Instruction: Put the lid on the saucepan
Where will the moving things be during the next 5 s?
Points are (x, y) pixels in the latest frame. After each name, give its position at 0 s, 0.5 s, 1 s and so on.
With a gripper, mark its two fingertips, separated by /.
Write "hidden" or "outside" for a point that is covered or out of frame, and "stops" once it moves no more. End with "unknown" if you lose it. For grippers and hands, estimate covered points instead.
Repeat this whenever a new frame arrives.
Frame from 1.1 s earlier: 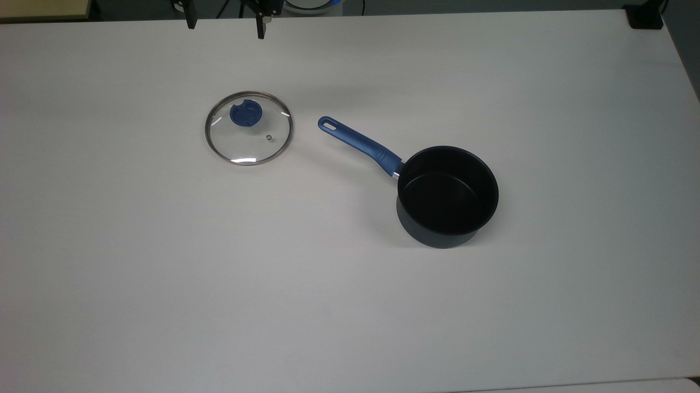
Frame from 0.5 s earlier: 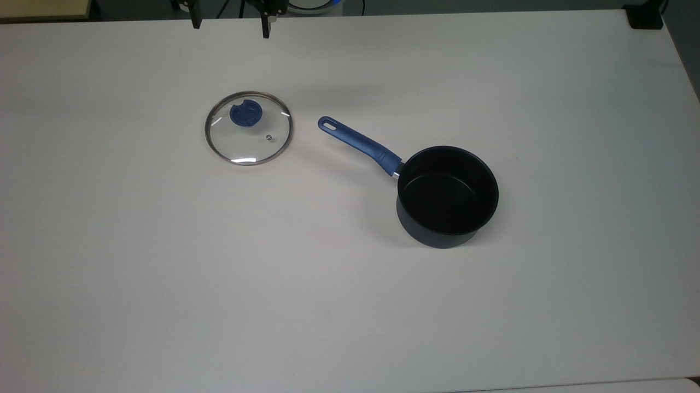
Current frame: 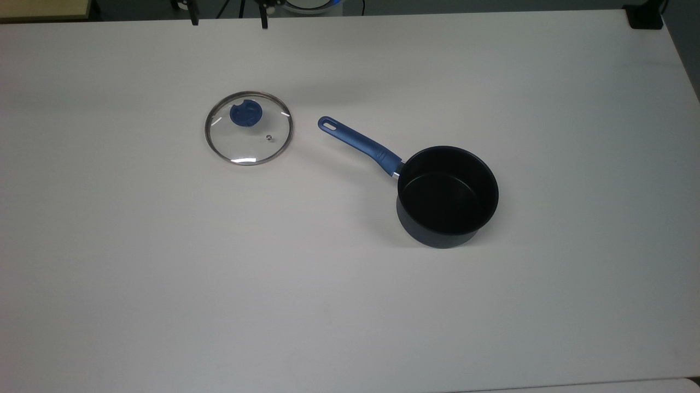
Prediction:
glass lid with blue knob: (249, 128) (249, 128) (249, 128) (249, 128) (231, 120) (205, 110) (334, 131) (458, 177) (463, 186) (451, 190) (451, 190)
gripper: (199, 21)/(262, 25) (172, 38)/(229, 28) (207, 95)/(251, 80) (225, 119)/(266, 102) (232, 120)/(261, 110) (176, 101)/(213, 94) (315, 117)/(356, 115) (450, 161)/(488, 165) (451, 176)/(488, 181) (434, 179)/(479, 187) (399, 150)/(458, 164)

